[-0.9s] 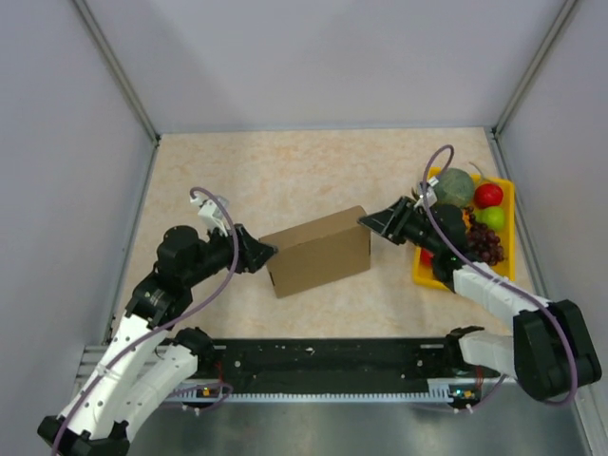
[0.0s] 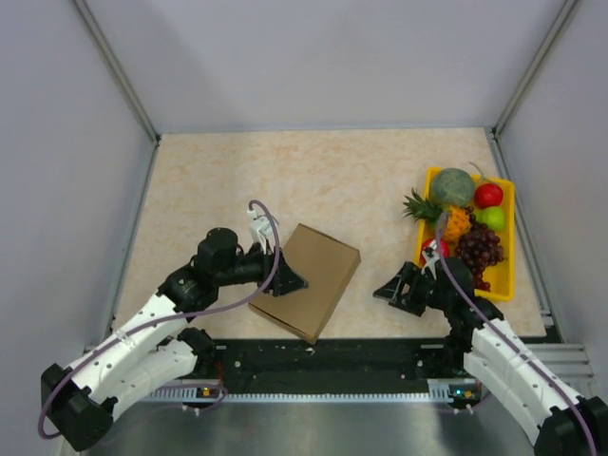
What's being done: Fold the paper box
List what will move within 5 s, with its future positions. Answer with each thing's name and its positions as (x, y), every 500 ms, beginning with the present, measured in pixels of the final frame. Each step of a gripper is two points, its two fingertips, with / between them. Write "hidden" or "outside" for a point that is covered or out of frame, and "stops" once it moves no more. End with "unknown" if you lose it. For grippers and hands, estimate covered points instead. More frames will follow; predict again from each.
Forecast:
brown cardboard box: (305, 282) (304, 282) (303, 281) (301, 280) (300, 279) (298, 277) (300, 268) (311, 226) (315, 186) (313, 168) (313, 168)
robot's left gripper: (298, 276)/(307, 282) (271, 274)/(291, 272) (258, 303)/(278, 288) (267, 322)/(283, 299) (254, 289)/(278, 275) (187, 248)/(218, 233) (170, 257)/(202, 240) (168, 254)/(199, 238) (185, 257)/(217, 244) (192, 255)/(223, 243) (200, 254)/(230, 243)
robot's right gripper: (375, 293)/(389, 302) (341, 275)/(356, 279) (331, 263)/(345, 272) (329, 247)/(345, 254) (326, 311)/(345, 296) (295, 328)/(302, 297) (292, 322)/(293, 295) (309, 264)/(313, 242) (317, 222)/(317, 201) (313, 206)/(314, 183) (323, 194)/(338, 168)

